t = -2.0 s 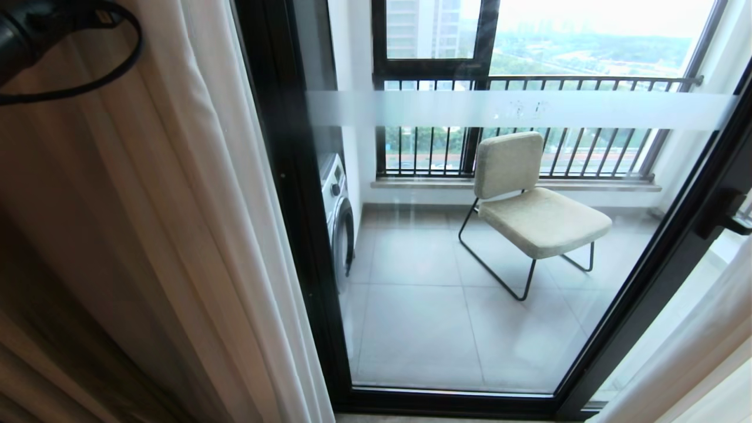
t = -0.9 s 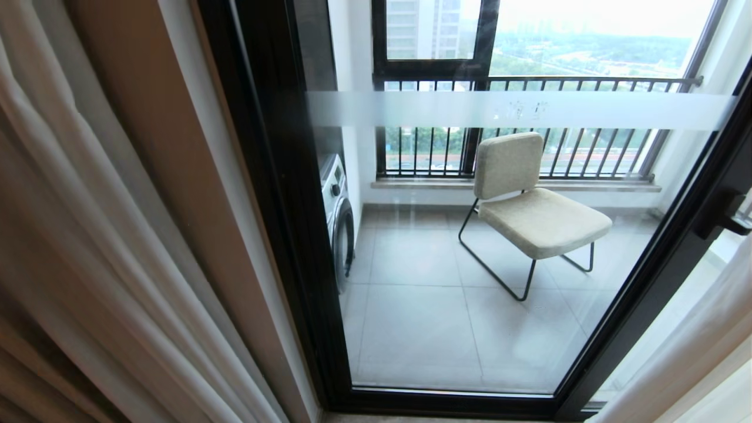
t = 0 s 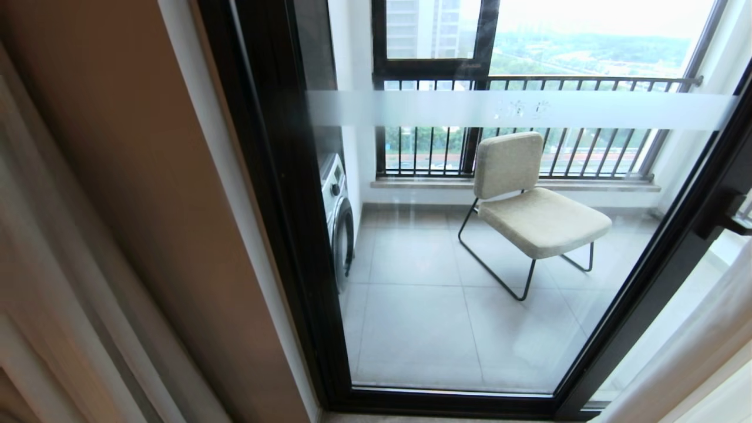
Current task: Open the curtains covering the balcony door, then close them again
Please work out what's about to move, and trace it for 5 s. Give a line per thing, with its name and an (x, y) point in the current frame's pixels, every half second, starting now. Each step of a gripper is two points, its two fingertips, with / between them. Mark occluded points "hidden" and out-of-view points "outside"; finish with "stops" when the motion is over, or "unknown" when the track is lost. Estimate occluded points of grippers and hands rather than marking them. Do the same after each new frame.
cream pleated curtain: (72, 303) (82, 293) (86, 283) (90, 275) (93, 268) stops

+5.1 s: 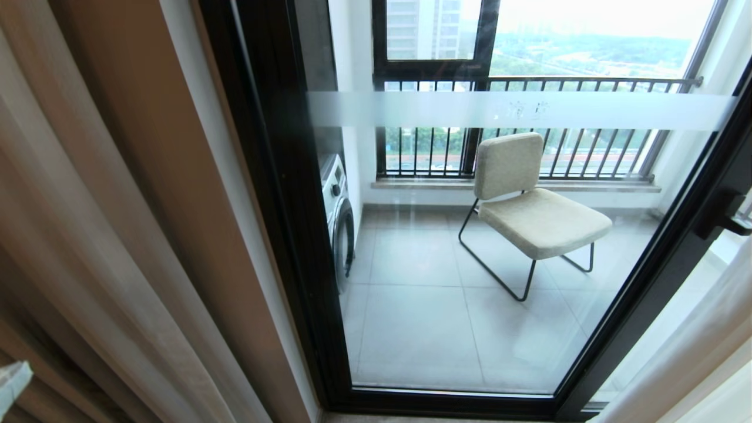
cream pleated curtain: (94, 264) (94, 264) (94, 264) (94, 264) (94, 264) (94, 264) (94, 264) (94, 264) (89, 273) (77, 301) (67, 329)
cream pleated curtain: (701, 364) (701, 364) (701, 364) (701, 364) (701, 364) (701, 364) (701, 364) (701, 364) (698, 357) (689, 328) (677, 287)

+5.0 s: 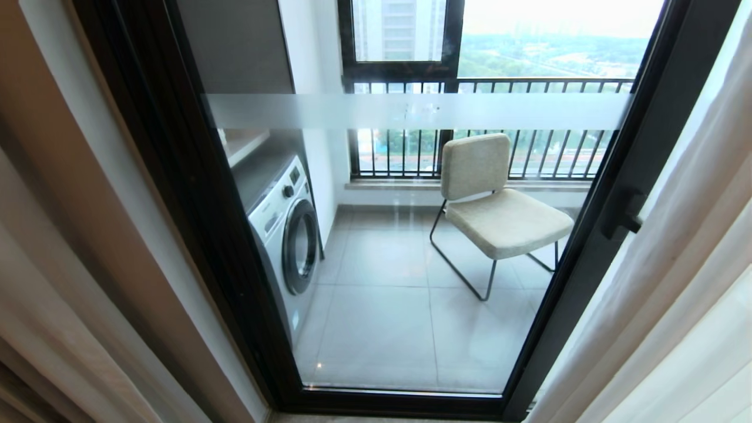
cream pleated curtain: (67, 329) (59, 346) (53, 362) (48, 371) stops
cream pleated curtain: (677, 287) (661, 252) (646, 240) (656, 246) (665, 253) stops

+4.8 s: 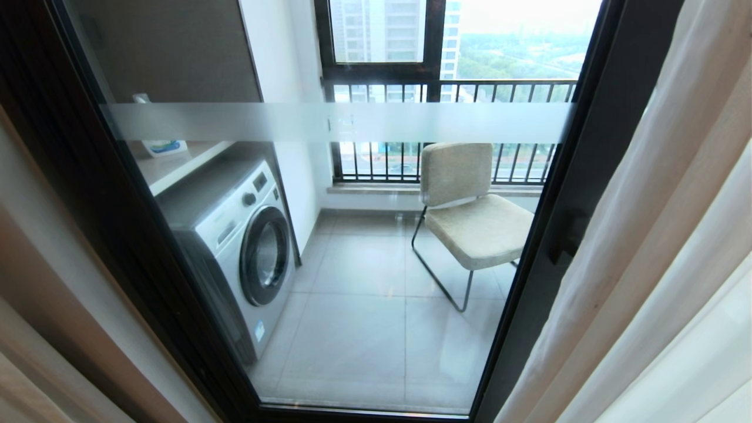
cream pleated curtain: (662, 250) (662, 250) (662, 250) (662, 250) (662, 250) (658, 248) (656, 246) (659, 247) (665, 254) (671, 264) (676, 273)
right gripper: outside outside outside outside (678, 18)/(685, 7) (657, 30)/(664, 19) (669, 38)/(675, 27) (713, 36)/(719, 25) outside outside outside

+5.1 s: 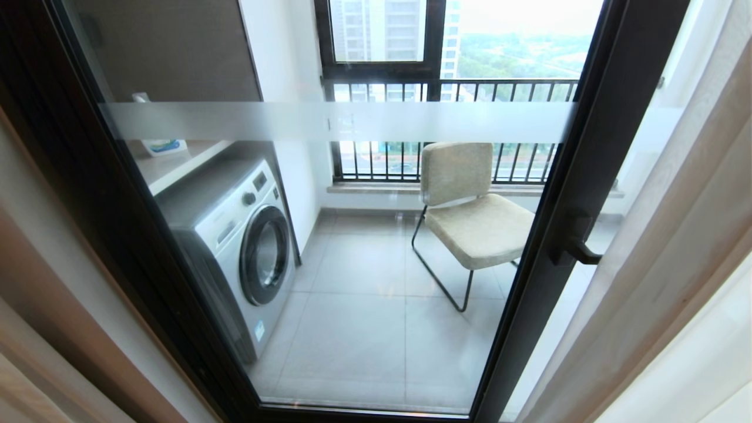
cream pleated curtain: (46, 376) (46, 376) (46, 376) (47, 375) (46, 376) (39, 386) (32, 393) (25, 400) (19, 407) (10, 414) hidden
cream pleated curtain: (677, 276) (678, 282) (679, 288) (680, 289) (677, 288) (675, 305) (681, 314) stops

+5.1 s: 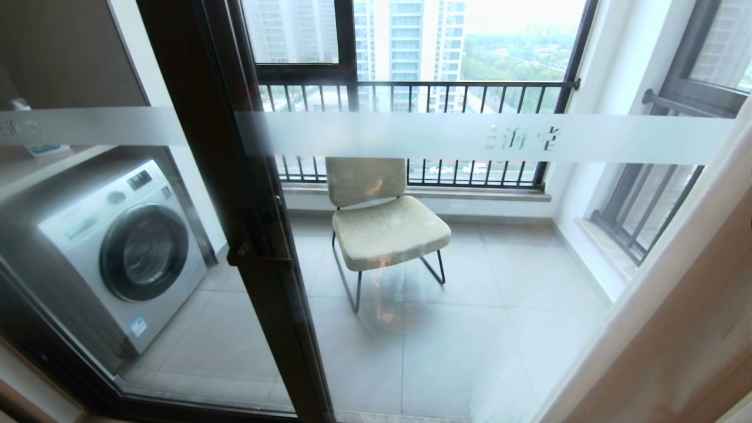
cream pleated curtain: (684, 317) (685, 319) (686, 321) (687, 323) (688, 326) (690, 343) (698, 361) (706, 373) (712, 377) stops

